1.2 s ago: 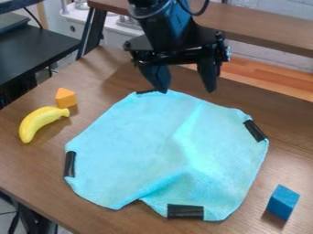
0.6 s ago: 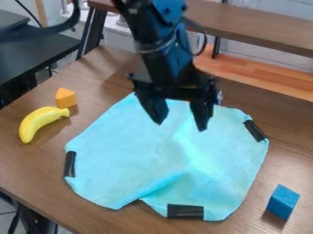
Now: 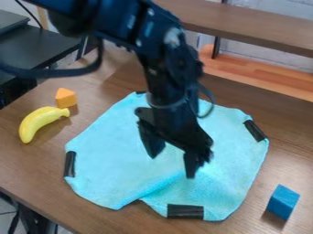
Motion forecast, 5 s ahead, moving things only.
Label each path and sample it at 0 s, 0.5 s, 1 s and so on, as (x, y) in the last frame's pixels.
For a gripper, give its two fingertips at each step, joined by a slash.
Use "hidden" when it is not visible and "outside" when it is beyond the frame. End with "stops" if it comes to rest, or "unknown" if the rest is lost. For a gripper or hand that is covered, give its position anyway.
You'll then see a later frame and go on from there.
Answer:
turquoise cloth with taped corners: (166, 153) (166, 153) (166, 153) (166, 153) (166, 153) (165, 154) (165, 155) (161, 150) (158, 145) (156, 136) (153, 127)
black robot gripper: (153, 158)/(190, 178) (176, 178)/(201, 215) (182, 189)/(203, 231) (179, 194)/(199, 232) (178, 200)/(193, 232) (180, 206)/(190, 229) (181, 215)/(187, 221) (177, 182)/(183, 184) (163, 147)/(170, 147) (148, 119)/(155, 118) (134, 92)/(141, 91)

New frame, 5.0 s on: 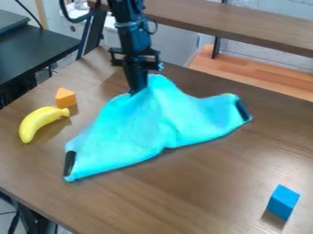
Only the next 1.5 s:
turquoise cloth with taped corners: (153, 127) (148, 118) (146, 113) (145, 110)
black robot gripper: (134, 92)/(141, 91) (132, 83)/(139, 82) (133, 78)/(140, 77) (134, 73)/(140, 72)

